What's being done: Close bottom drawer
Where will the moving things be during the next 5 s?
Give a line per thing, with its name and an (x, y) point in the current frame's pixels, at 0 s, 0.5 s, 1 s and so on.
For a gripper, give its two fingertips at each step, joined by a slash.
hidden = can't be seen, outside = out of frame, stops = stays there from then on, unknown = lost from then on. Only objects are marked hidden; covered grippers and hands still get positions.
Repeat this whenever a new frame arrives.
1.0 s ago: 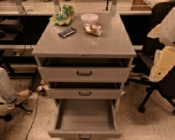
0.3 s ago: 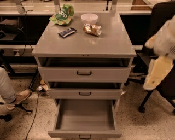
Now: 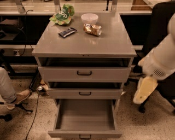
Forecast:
robot gripper with yellow fingers: (137, 103)/(136, 100) (129, 123)/(128, 120) (127, 129)/(126, 126) (125, 131)/(123, 128) (121, 134)/(120, 132) (120, 138)/(119, 136) (118, 139)/(117, 138) (115, 139)/(114, 139) (112, 139)/(110, 139) (109, 139)/(108, 139) (106, 139)/(104, 139)

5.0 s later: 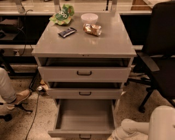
grey drawer with black handle: (85, 118) (86, 116) (86, 115) (86, 114) (86, 113) (86, 111) (86, 108) (86, 108) (86, 106) (86, 104) (86, 103)
robot gripper with yellow fingers: (106, 139)/(104, 139) (105, 139)/(104, 138) (105, 138)/(103, 136) (104, 137)/(103, 135) (103, 134)/(102, 132) (102, 131)/(101, 129) (101, 129)/(100, 127) (100, 126)/(100, 124) (99, 120)/(99, 118) (98, 115)/(98, 113) (97, 112)/(97, 110)

